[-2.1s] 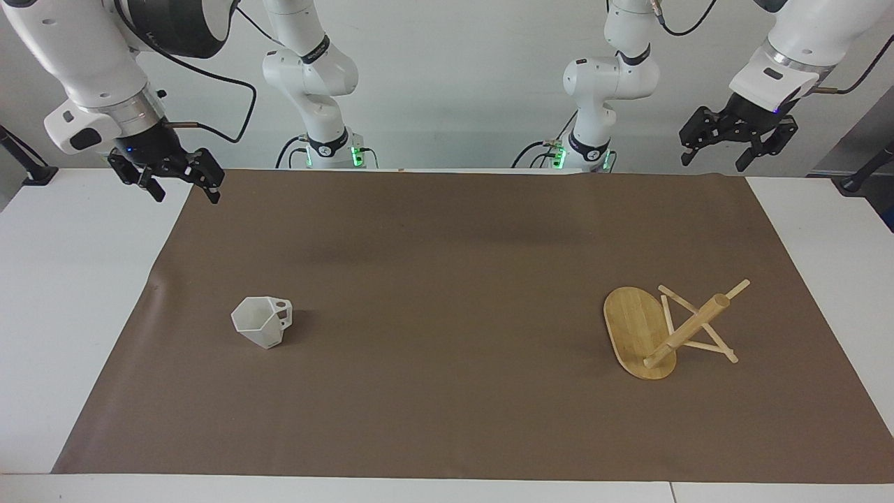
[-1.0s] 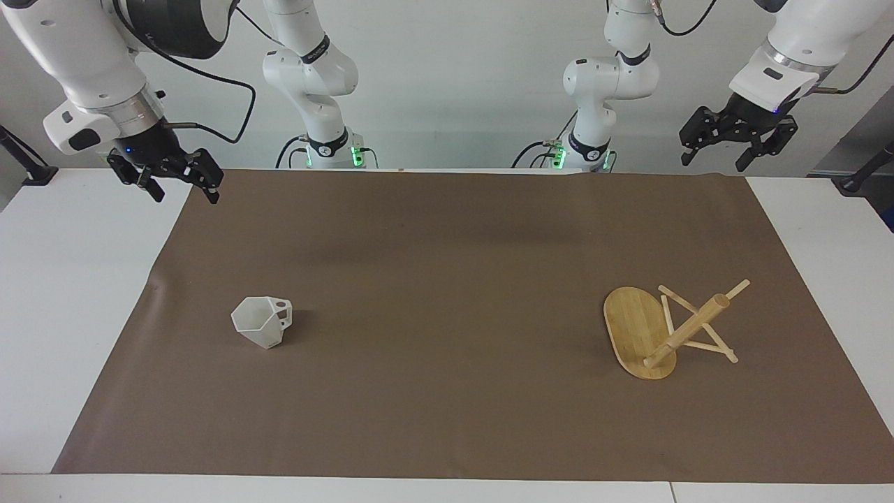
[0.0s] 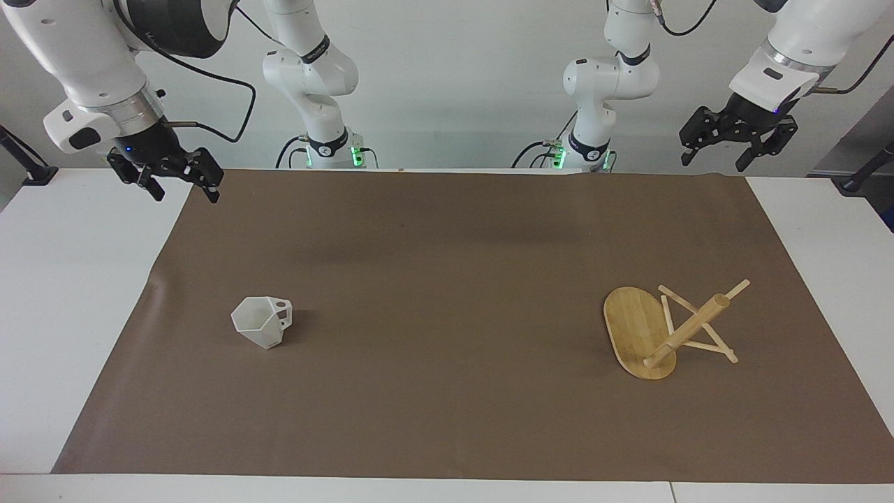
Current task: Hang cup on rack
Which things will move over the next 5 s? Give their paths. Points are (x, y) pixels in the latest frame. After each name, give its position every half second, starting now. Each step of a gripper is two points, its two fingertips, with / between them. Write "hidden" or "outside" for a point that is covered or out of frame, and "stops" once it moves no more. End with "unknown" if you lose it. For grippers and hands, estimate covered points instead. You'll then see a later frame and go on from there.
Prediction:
robot's right gripper: (162, 196)/(213, 198) (158, 205)/(210, 206) (170, 226)/(220, 228) (191, 260)/(239, 260) (207, 300)/(253, 298) (213, 309)/(257, 307) (218, 316)/(260, 314) (222, 318)/(258, 317) (231, 320)/(251, 320) (239, 322)/(243, 322) (240, 321)/(243, 321)

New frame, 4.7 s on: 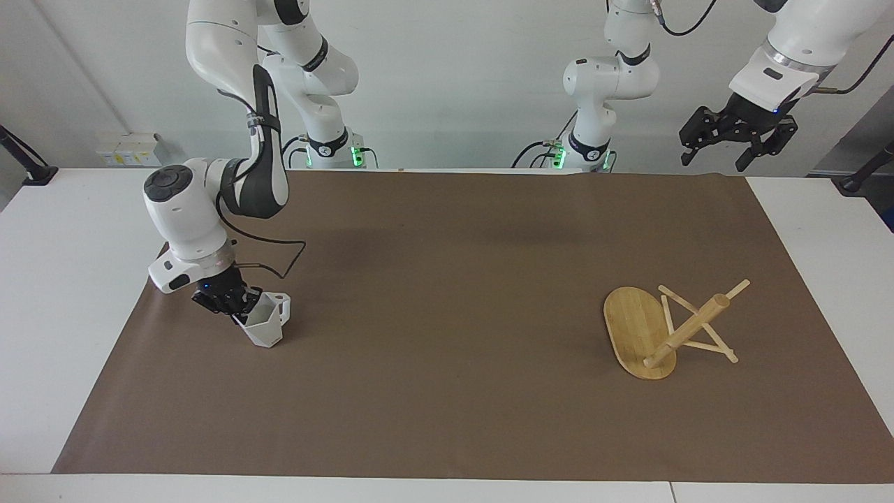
white hexagonal cup: (263, 319) (263, 318) (272, 311) (301, 298) (337, 281) (391, 255) (441, 236) (481, 226) (514, 215) (526, 211) (529, 210)
robot's left gripper: (687, 161)/(739, 166) (687, 161)/(739, 166) (689, 162)/(740, 166) (690, 163)/(741, 166) (688, 164)/(737, 165) (666, 171)/(709, 166) (620, 182)/(647, 166) (602, 192)/(601, 164) (578, 218)/(568, 182) (580, 254)/(565, 213) (557, 245)/(546, 204)
robot's right gripper: (239, 322)/(243, 322) (241, 317)/(245, 317) (261, 311)/(264, 311) (295, 294)/(298, 295) (334, 276)/(337, 276) (385, 255)/(388, 255) (427, 240)/(429, 240) (473, 227)/(475, 227) (499, 217)/(501, 217) stops

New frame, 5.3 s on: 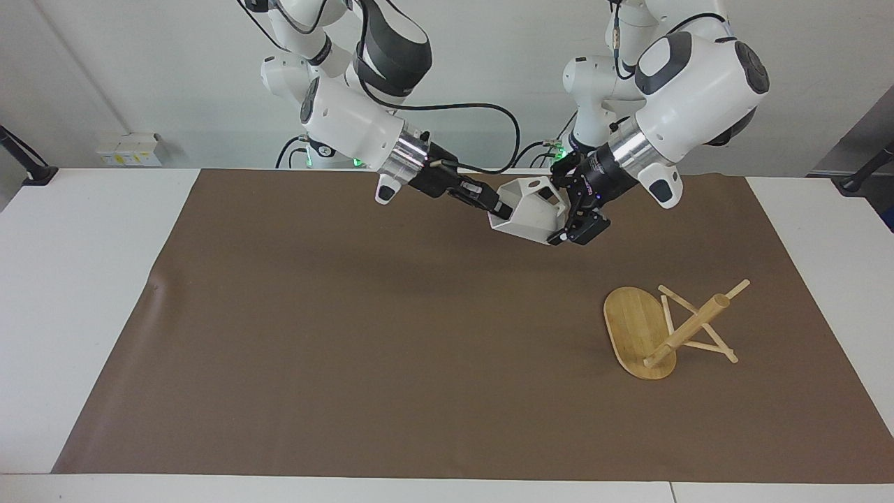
white hexagonal cup: (529, 210) (529, 210) (530, 210) (532, 210) (547, 225) (581, 263) (598, 278) (622, 295) (635, 304) (648, 310) (662, 315)
robot's left gripper: (551, 242)/(540, 201) (553, 243)/(540, 203) (549, 241)/(539, 210) (555, 241)/(543, 210) (572, 249)/(555, 217) (607, 275)/(580, 247) (635, 291)/(605, 268) (646, 299)/(616, 281) (656, 301)/(626, 285) (660, 306)/(629, 291) (668, 307)/(638, 295)
robot's right gripper: (506, 214)/(508, 215) (506, 214)/(508, 215) (505, 215)/(507, 215) (501, 213)/(511, 215) (491, 208)/(515, 212) (489, 211)/(512, 214) (462, 230)/(494, 224) (403, 248)/(444, 236) (326, 253)/(373, 244) (260, 260)/(310, 249) (222, 244)/(272, 239)

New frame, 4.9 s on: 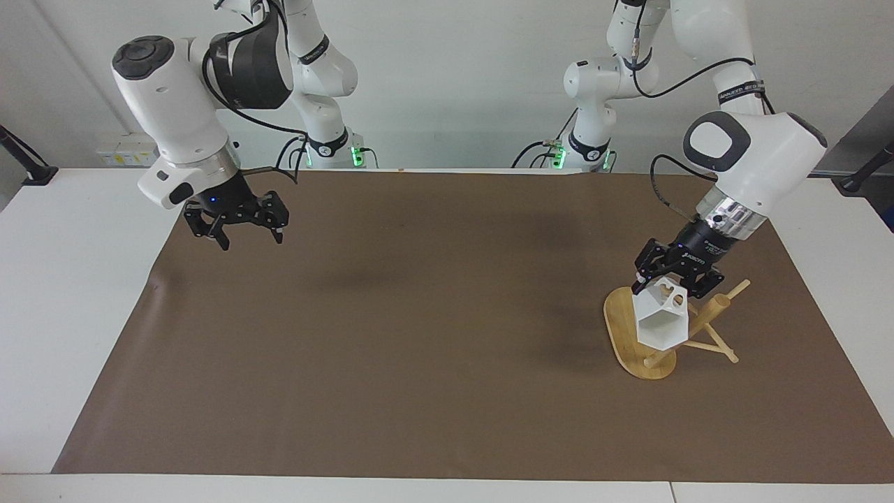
robot's left gripper: (667, 307)/(637, 294) (672, 309)/(642, 298) (676, 309)/(647, 298) (671, 309)/(642, 298) (670, 308)/(641, 297) (672, 301)/(634, 286) (681, 276)/(641, 252) (683, 255)/(645, 223) (671, 245)/(655, 211) (671, 237)/(675, 207) (653, 228)/(672, 206)
robot's right gripper: (230, 247)/(279, 241) (204, 229)/(254, 226) (199, 213)/(249, 213) (190, 207)/(240, 208) (192, 207)/(242, 208) (187, 207)/(237, 208) (178, 206)/(228, 208) stops

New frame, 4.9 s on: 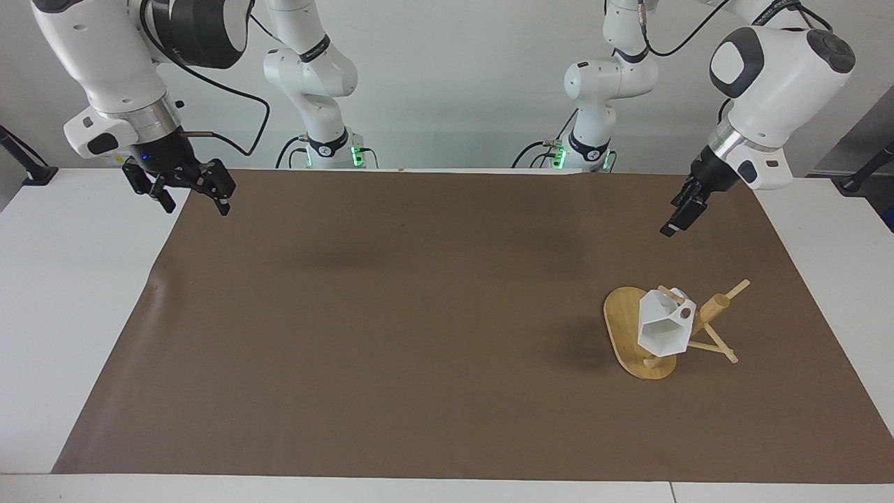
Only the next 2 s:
robot's left gripper: (655, 230)/(671, 206) (663, 219)/(697, 207) (681, 191)/(729, 193) (684, 180)/(734, 184) (681, 164)/(732, 168)

